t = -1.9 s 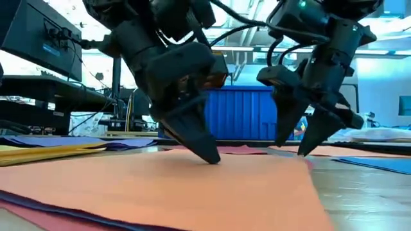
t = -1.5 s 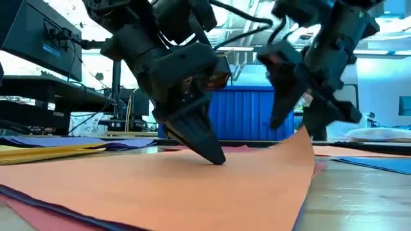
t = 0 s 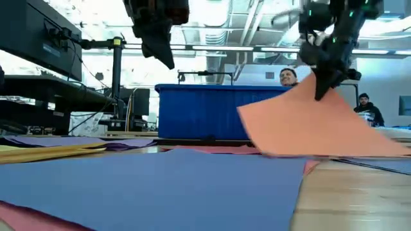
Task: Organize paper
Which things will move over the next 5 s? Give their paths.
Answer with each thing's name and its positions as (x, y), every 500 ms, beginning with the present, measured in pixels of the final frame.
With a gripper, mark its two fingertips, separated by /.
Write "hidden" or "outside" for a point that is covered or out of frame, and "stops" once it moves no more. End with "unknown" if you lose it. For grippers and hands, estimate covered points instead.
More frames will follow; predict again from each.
orange paper sheet: (311, 126) (330, 133) (328, 136) (331, 143) (335, 150) (335, 151) stops
left gripper: (172, 69)/(170, 68) (160, 87)/(158, 86) (156, 90)/(154, 89) (153, 90)/(151, 89) (153, 90)/(151, 89) (155, 90)/(153, 89) (154, 90)/(152, 89) (151, 90)/(149, 90) stops
right gripper: (318, 100)/(320, 97) (326, 117)/(328, 114) (324, 124)/(326, 121) (325, 124)/(329, 122) (303, 110)/(312, 112) (267, 117)/(275, 121) (262, 144)/(265, 145) (265, 148)/(268, 149) (265, 140)/(268, 140) (249, 134)/(252, 134) (256, 139)/(258, 140)

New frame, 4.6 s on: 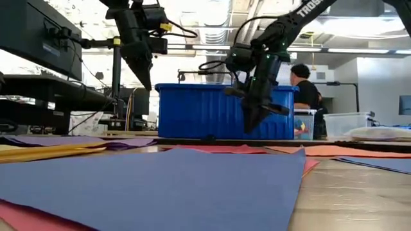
left gripper: (150, 91)/(148, 90) (151, 91)/(149, 90) (152, 91)/(150, 90) (152, 90)/(150, 90) (152, 90)/(150, 90) (153, 90)/(151, 90) (153, 90)/(151, 89) (153, 90)/(151, 89) (155, 86)/(152, 86) (154, 98)/(150, 97) (152, 114)/(147, 113)
right gripper: (245, 133)/(248, 133) (258, 140)/(261, 141) (271, 148)/(274, 149) (287, 152)/(290, 153) (279, 143)/(281, 144) (277, 137)/(280, 138) (274, 146)/(277, 147) (270, 145)/(273, 146) (275, 101)/(280, 102) (282, 112)/(294, 120) (290, 140)/(310, 157)

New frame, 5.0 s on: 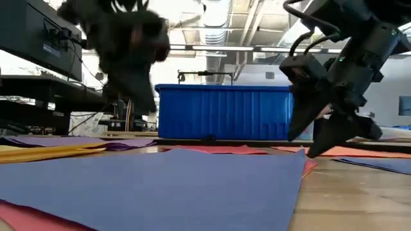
blue paper sheet: (166, 186) (159, 189) (177, 188) (315, 160) (360, 154) (388, 153) (389, 156) (387, 160) (386, 161) stops
red paper sheet: (157, 191) (157, 191) (168, 191) stops
yellow paper sheet: hidden (161, 193) (172, 193) hidden hidden (172, 193) stops
left gripper: (152, 114)/(147, 113) (171, 160)/(167, 158) (188, 155)/(184, 153) (168, 93)/(164, 92) (163, 92)/(160, 91) (160, 92)/(157, 90) (158, 91)/(155, 89) (157, 91)/(154, 89) (155, 92)/(152, 90) (153, 94)/(150, 92) (151, 95)/(148, 93)
right gripper: (290, 140)/(310, 157) (281, 124)/(299, 142) (273, 138)/(283, 139) (376, 81)/(383, 80) (398, 105)/(400, 105) (410, 127)/(410, 129) (410, 129)/(410, 135) (403, 116)/(410, 125) (396, 130)/(404, 137) (388, 152)/(395, 156) (376, 167)/(382, 168)

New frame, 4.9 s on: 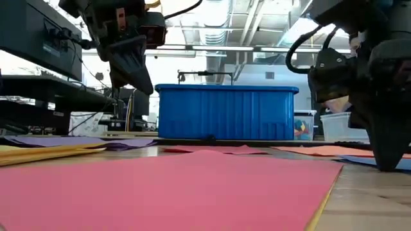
red paper sheet: (168, 191) (168, 191) (168, 191) (179, 191) (180, 191) (183, 191) (187, 191) (191, 191) (186, 188) (179, 184) (174, 183)
yellow paper sheet: (172, 193) (172, 193) (172, 193) (183, 193) (184, 193) (186, 193) (190, 193) (193, 193) (189, 191) (182, 187) (178, 186)
left gripper: (151, 95)/(148, 93) (152, 97)/(148, 95) (155, 113)/(151, 111) (170, 159)/(165, 157) (173, 164)/(169, 162) (181, 161)/(179, 158) (191, 157)/(191, 154) (201, 154)/(203, 150) (205, 156)/(209, 152) (208, 158)/(213, 155) (210, 154)/(216, 151)
right gripper: (383, 170)/(389, 171) (349, 155)/(355, 157) (317, 142)/(327, 147) (309, 153)/(325, 158) (313, 138)/(327, 147) (315, 135)/(329, 146) (317, 139)/(330, 148) (319, 142)/(331, 150) (317, 147)/(330, 155) (314, 153)/(328, 161) (314, 156)/(328, 164)

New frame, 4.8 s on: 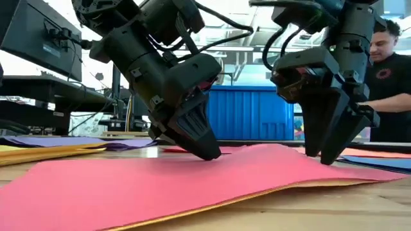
red paper sheet: (175, 182) (174, 184) (188, 179) (205, 172) (207, 169) (176, 184) (173, 184) (169, 184) (165, 184) (154, 184) (157, 184)
yellow paper sheet: (179, 185) (178, 188) (192, 183) (208, 176) (210, 173) (179, 187) (176, 187) (173, 187) (169, 187) (159, 187) (161, 187)
left gripper: (209, 160)/(216, 157) (210, 146)/(217, 142) (218, 153)/(226, 149) (225, 164)/(234, 159) (224, 163)/(233, 159) (217, 163)/(226, 158) (209, 164)/(216, 159) (205, 164)/(212, 160) (201, 164)/(207, 160) (187, 164)/(193, 160) (200, 163)/(207, 159)
right gripper: (312, 156)/(326, 164) (317, 156)/(330, 163) (305, 138)/(321, 145) (294, 112)/(312, 121) (309, 91)/(323, 102) (339, 114)/(352, 126) (310, 151)/(326, 158) (309, 161)/(325, 166) (313, 160)/(326, 163) (314, 145)/(326, 151) (289, 152)/(305, 158)

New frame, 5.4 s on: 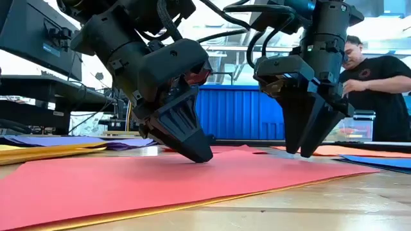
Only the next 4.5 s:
red paper sheet: (158, 184) (159, 178) (138, 162) (166, 147) (169, 155) (165, 163) (167, 161) (169, 158) (186, 141) (177, 153)
yellow paper sheet: (162, 187) (162, 182) (177, 151) (200, 171) (199, 178) (195, 177) (198, 177) (201, 178) (205, 184) (215, 180)
right gripper: (292, 153)/(306, 157) (284, 159)/(300, 161) (236, 83)/(259, 119) (234, 79)/(257, 120) (245, 119)/(273, 150) (252, 146)/(281, 170) (249, 142)/(276, 170) (245, 139)/(270, 169) (223, 108)/(260, 138) (241, 126)/(288, 164)

